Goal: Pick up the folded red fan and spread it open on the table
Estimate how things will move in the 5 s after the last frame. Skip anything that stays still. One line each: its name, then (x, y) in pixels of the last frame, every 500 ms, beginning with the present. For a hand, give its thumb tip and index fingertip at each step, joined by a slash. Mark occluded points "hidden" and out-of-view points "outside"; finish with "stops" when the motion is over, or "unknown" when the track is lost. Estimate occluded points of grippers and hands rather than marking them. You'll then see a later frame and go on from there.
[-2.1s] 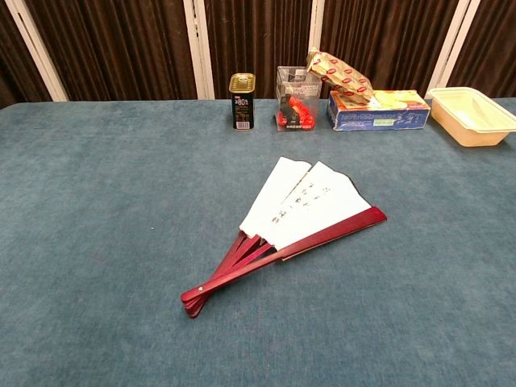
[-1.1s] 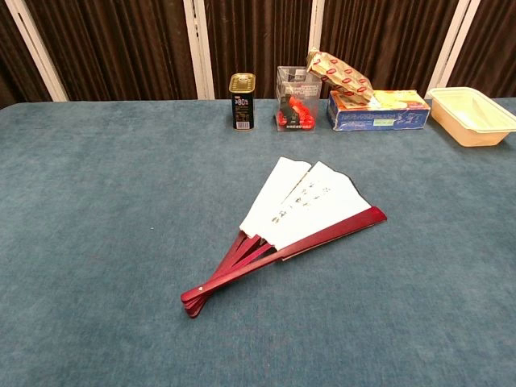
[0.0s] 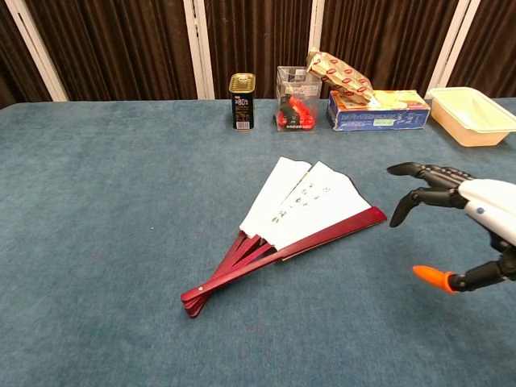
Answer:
red and white folding fan: (289, 224) (289, 224) (289, 224) (289, 224) (289, 224) (289, 226) (290, 234) (288, 200) (287, 139) (272, 102) (249, 87)
right robot hand: (414, 269)/(393, 225) (372, 277)/(350, 223) (332, 283)/(307, 216) (300, 280)/(283, 232) (271, 284)/(261, 250) (264, 287)/(257, 259) (260, 286)/(265, 276) (267, 220)/(272, 210) (272, 119)/(282, 111) (256, 71)/(267, 60) (227, 55)/(237, 42)

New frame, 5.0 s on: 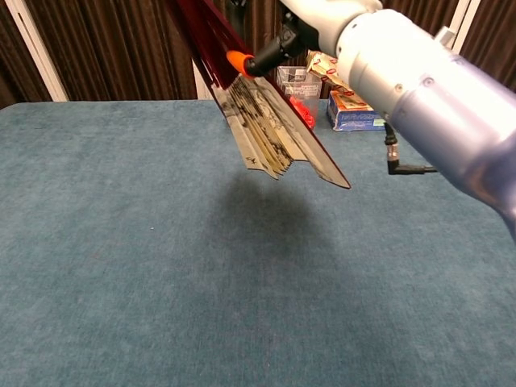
red and white folding fan: (249, 87) (245, 73) (237, 65) (223, 62) (214, 55) (215, 55) (223, 60) (247, 61) (277, 70) (288, 85) (293, 107)
left robot hand: outside (87, 97)/(131, 27) (154, 97)/(188, 53) (177, 109)/(204, 77) (186, 118)/(200, 95) (175, 106)/(180, 91) (143, 86)/(145, 72) (111, 62)/(112, 49) (105, 57)/(106, 45) (113, 66)/(115, 55) (122, 80)/(123, 69)
right robot hand: (227, 55)/(237, 42) (222, 35)/(232, 23) (211, 22)/(222, 10) (197, 19)/(207, 7) (188, 8)/(199, 0) (198, 7)/(208, 0) (230, 11)/(241, 1) (291, 24)/(300, 9) (335, 43)/(345, 27) (354, 67)/(362, 52) (366, 93)/(374, 81)

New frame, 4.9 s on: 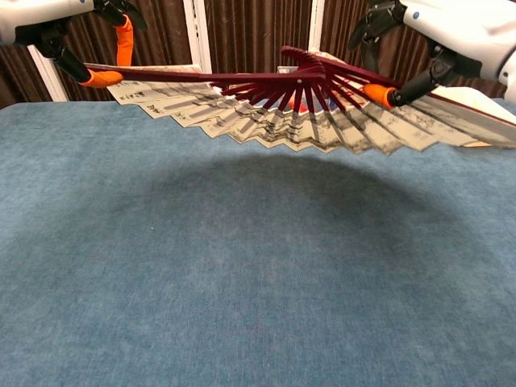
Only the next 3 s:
red and white folding fan: (293, 104) (292, 118) (293, 130) (301, 172) (313, 203) (324, 230) (324, 230)
left robot hand: (122, 77)/(123, 67) (121, 88)/(123, 78) (113, 96)/(114, 86) (98, 117)/(116, 87) (82, 125)/(123, 70) (48, 120)/(94, 53) (2, 131)/(53, 43)
right robot hand: (364, 89)/(373, 77) (370, 112)/(379, 99) (379, 134)/(388, 123) (385, 178)/(392, 167) (411, 245)/(339, 162) (461, 263)/(373, 186) (506, 262)/(418, 183)

